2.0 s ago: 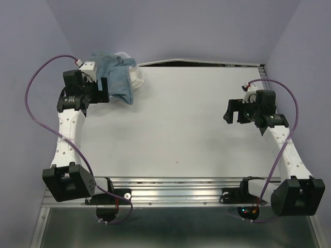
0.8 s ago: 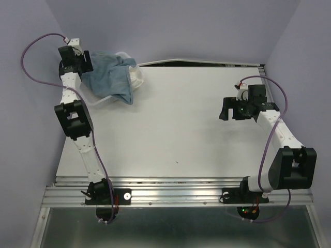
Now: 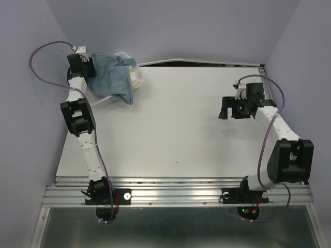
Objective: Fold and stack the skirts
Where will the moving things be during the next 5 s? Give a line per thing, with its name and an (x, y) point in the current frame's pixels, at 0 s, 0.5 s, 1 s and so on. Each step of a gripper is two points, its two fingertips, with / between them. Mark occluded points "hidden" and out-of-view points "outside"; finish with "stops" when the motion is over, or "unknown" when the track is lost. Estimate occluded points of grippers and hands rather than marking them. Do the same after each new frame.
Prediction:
blue denim skirt: (111, 77) (112, 76) (154, 99) (189, 121) (188, 138) (178, 143) (176, 143) (175, 143) (180, 128) (186, 109) (190, 94)
robot's left gripper: (89, 72)/(94, 72) (94, 59)/(94, 59) (132, 3)/(132, 3) (180, 81)/(180, 81) (161, 110)/(161, 110) (143, 139)/(142, 148) (113, 96)/(123, 105) (107, 96)/(118, 102) (107, 93)/(118, 99) (116, 99)/(125, 105) (121, 93)/(130, 100)
robot's right gripper: (219, 117)/(234, 116) (219, 115)/(234, 114) (230, 94)/(246, 93) (233, 87)/(250, 85) (224, 100)/(237, 99) (200, 114)/(210, 112) (157, 111)/(166, 103) (153, 131)/(158, 120) (160, 138)/(160, 138) (171, 88)/(171, 88) (181, 81)/(181, 81)

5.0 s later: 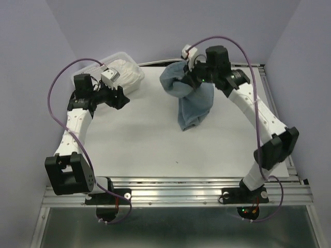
blue denim skirt: (190, 94) (182, 135) stops
robot's left gripper: (121, 93)/(130, 100) (129, 102)/(137, 111) (147, 118)/(150, 125) (159, 120)/(161, 129) (174, 131)/(176, 140) (174, 124)/(174, 124) (183, 117)/(183, 117) (181, 138)/(180, 142) (147, 102)/(155, 110) (128, 116)/(138, 118) (126, 117)/(134, 118)
robot's right gripper: (181, 81)/(181, 81) (173, 141)/(177, 129) (187, 140)/(194, 134) (191, 135)/(191, 135) (196, 128)/(202, 126) (193, 126)/(202, 121) (199, 96)/(208, 90) (198, 113)/(202, 104) (181, 115)/(181, 104) (168, 144)/(167, 134) (177, 139)/(177, 138)

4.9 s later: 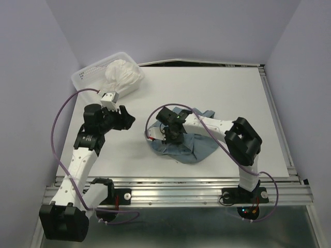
blue denim skirt: (184, 136) (179, 131) (176, 129) (183, 126) (187, 125) (189, 123) (188, 107) (194, 88) (203, 128) (193, 132) (189, 134)
robot's left gripper: (125, 117)/(134, 118) (134, 128)/(137, 136) (135, 135)/(136, 143) (146, 124)/(146, 132) (155, 118)/(156, 126) (158, 118)/(159, 123) (158, 94)/(158, 94) (162, 80)/(162, 80) (165, 105)/(165, 105) (150, 103)/(156, 112) (145, 92)/(152, 102)
robot's right gripper: (177, 140)/(177, 138) (170, 112)/(170, 112) (181, 132)/(181, 132) (190, 100)/(190, 100) (191, 98)/(191, 98) (192, 99)/(192, 99) (211, 77)/(211, 77) (237, 53)/(237, 53) (232, 72)/(232, 72) (198, 73)/(213, 68) (219, 94)/(232, 86)

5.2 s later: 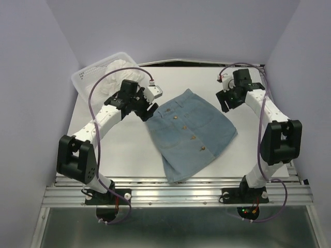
blue denim skirt: (189, 134) (189, 134) (189, 134) (189, 133) (190, 129) (194, 114) (199, 114) (209, 114) (210, 114) (206, 117) (196, 127)
robot's left gripper: (146, 105)/(153, 115) (141, 112)/(150, 117) (138, 122)/(148, 121) (140, 123)/(147, 120) (146, 118)/(150, 115) (145, 97)/(145, 97) (154, 99)/(163, 103) (165, 122)/(171, 124) (177, 95)/(185, 98) (189, 99)/(194, 100) (165, 115)/(168, 116)
robot's right gripper: (223, 110)/(232, 105) (208, 86)/(216, 82) (184, 94)/(192, 90) (187, 93)/(187, 93) (186, 81)/(186, 81) (196, 65)/(196, 65) (210, 99)/(210, 99) (231, 105)/(231, 105) (229, 108)/(229, 108) (225, 105)/(225, 105) (222, 109)/(222, 109)

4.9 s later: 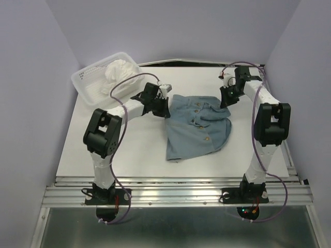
blue denim skirt: (197, 126) (190, 130) (190, 130) (190, 123) (187, 96) (189, 80) (179, 84) (184, 105) (188, 126) (185, 125) (184, 124)
robot's left gripper: (170, 116)/(170, 116) (155, 102)/(163, 103) (168, 98)/(173, 98) (176, 98)/(176, 98) (163, 54)/(163, 54) (162, 84)/(162, 84) (149, 49)/(149, 49) (146, 81)/(146, 81) (154, 88)/(154, 88) (156, 72)/(166, 77) (158, 78)/(167, 89)
robot's right gripper: (222, 108)/(222, 108) (220, 110)/(220, 110) (221, 110)/(221, 110) (221, 108)/(221, 108) (228, 59)/(228, 59) (217, 70)/(217, 70) (227, 45)/(227, 45) (232, 68)/(232, 68) (225, 79)/(225, 79) (214, 92)/(219, 91) (223, 84)/(237, 81)

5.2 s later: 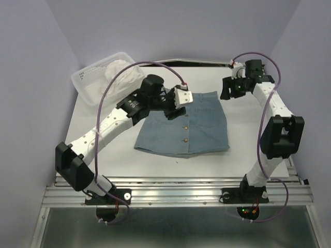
robot's left gripper: (183, 101)/(185, 113) (190, 123)/(192, 127) (184, 98)/(190, 101) (202, 98)/(207, 99) (204, 100)/(209, 101) (204, 102)/(208, 103) (205, 103)/(209, 104) (199, 103)/(202, 103) (197, 102)/(198, 102) (195, 101)/(196, 101) (194, 98)/(199, 102)
robot's right gripper: (221, 98)/(229, 96) (213, 113)/(218, 113) (212, 92)/(218, 90) (240, 144)/(244, 137) (229, 148)/(232, 140) (227, 147)/(229, 141) (228, 139)/(228, 139) (236, 125)/(236, 125) (244, 147)/(244, 147) (244, 148)/(252, 139) (248, 107)/(251, 104)

